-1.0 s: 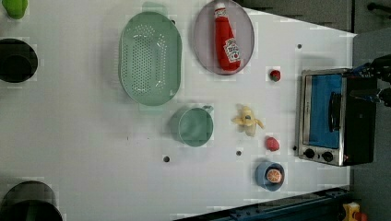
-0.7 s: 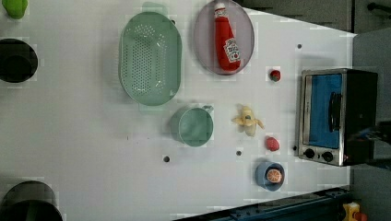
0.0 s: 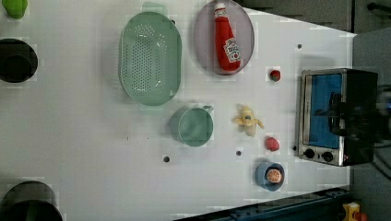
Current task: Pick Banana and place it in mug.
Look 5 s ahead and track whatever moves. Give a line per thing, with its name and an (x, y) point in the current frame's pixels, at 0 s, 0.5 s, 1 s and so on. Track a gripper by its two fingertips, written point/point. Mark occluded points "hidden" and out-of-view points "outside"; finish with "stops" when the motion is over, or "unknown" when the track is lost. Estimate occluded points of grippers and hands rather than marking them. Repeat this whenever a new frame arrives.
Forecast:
peeled toy banana: (247, 121) (247, 121) (247, 121) (247, 122) (255, 117) (274, 117) (298, 122) (275, 130) (229, 139) (212, 131) (201, 126)
black robot gripper: (315, 112)/(331, 120) (264, 123)/(283, 130) (250, 117)/(263, 121) (241, 125)/(250, 126) (251, 118)/(259, 120) (268, 119)/(276, 121) (290, 124)/(299, 126) (267, 133)/(276, 134) (222, 142)/(230, 143) (205, 134)/(213, 136) (192, 127)/(203, 130)

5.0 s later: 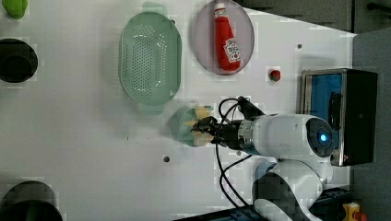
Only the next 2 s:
peeled toy banana: (202, 126) (191, 127) stops
black robot gripper: (192, 128)/(202, 130) (201, 117)/(223, 133) (261, 102)/(282, 126) (342, 110)/(353, 135) (384, 115)/(389, 139)

